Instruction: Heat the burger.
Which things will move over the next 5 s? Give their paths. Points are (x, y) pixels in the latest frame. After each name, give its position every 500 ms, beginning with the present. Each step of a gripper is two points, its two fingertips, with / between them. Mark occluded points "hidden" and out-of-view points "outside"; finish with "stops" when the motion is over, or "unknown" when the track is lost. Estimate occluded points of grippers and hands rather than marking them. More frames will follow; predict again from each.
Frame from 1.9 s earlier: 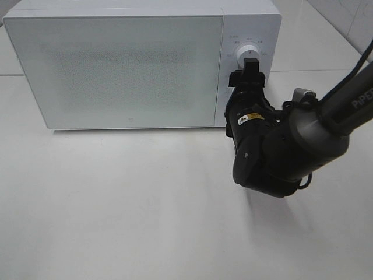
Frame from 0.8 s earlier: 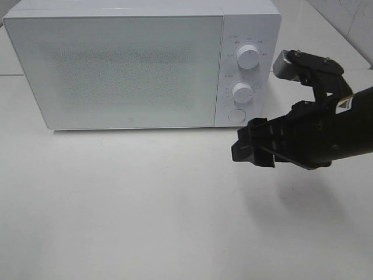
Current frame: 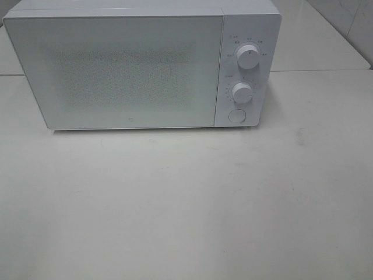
right gripper: outside outside outside outside outside outside (357, 57)/(361, 99) (327, 85)/(325, 120) (279, 118)/(270, 149) (257, 126)/(245, 156) (264, 123)/(256, 143)

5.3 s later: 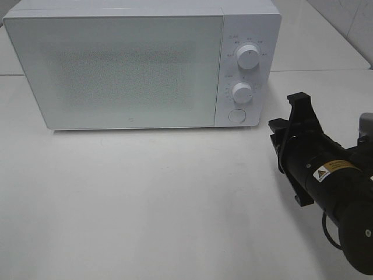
white microwave door: (121, 73) (121, 73) (121, 73) (121, 73) (121, 73) (121, 73) (116, 88) (93, 114) (76, 124) (73, 125) (73, 125)
right gripper: (273, 123)/(274, 140) (271, 133)/(272, 141) (251, 124)/(252, 131) (239, 118)/(240, 124) (238, 117)/(238, 122) (236, 115)/(237, 120) (235, 113)/(236, 118) (235, 113)/(236, 118) (234, 112)/(235, 118) (235, 113)/(236, 120) (227, 132)/(224, 138)

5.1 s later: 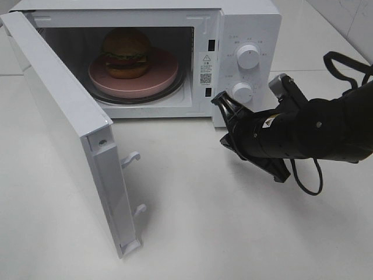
burger: (126, 53) (126, 53) (126, 53) (126, 53) (126, 53) (126, 53) (126, 53) (126, 53) (127, 53) (129, 54) (135, 54)
right gripper: (225, 135)/(222, 142) (223, 163)/(220, 171) (235, 171)/(233, 178) (247, 170)/(244, 177) (258, 169)/(255, 176) (219, 120)/(216, 129) (188, 111)/(186, 121) (165, 107)/(164, 117) (151, 101)/(150, 112) (148, 92)/(148, 103) (152, 90)/(152, 101)

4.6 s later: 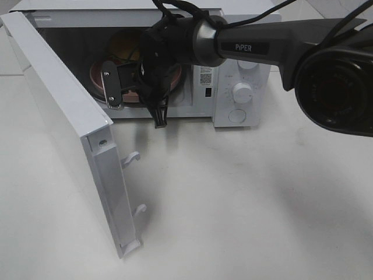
pink plate: (135, 75) (140, 75) (134, 76) (134, 86) (149, 99) (168, 107) (186, 114) (243, 144) (303, 157) (327, 150) (348, 141)
burger: (129, 54) (135, 55) (128, 55) (126, 64) (139, 74) (158, 80) (177, 86) (224, 110) (278, 117) (313, 111) (346, 105)
right gripper: (148, 90)/(148, 102) (152, 90)/(152, 102) (152, 91)/(152, 102) (161, 100)/(159, 110) (180, 114)/(178, 123) (203, 125)/(202, 135) (227, 137)/(226, 147) (281, 182)/(289, 193) (338, 203)/(347, 217) outside outside

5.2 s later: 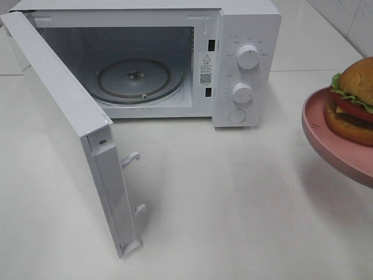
pink plate: (357, 138) hidden hidden hidden hidden hidden (368, 216) (366, 210) (362, 200) (361, 196) (361, 196)
right gripper: outside outside outside outside (364, 204)/(358, 216) (362, 208)/(355, 220) (359, 214)/(350, 227) (353, 205)/(341, 219) (358, 195)/(344, 212) outside outside

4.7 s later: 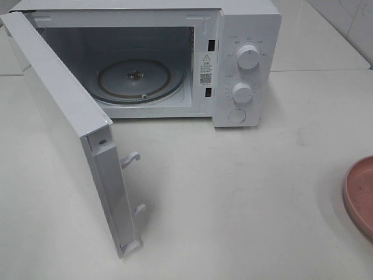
white microwave door: (73, 125) (73, 125) (73, 125) (73, 125) (73, 125) (73, 125) (73, 125) (73, 125) (73, 125) (79, 121) (108, 100)

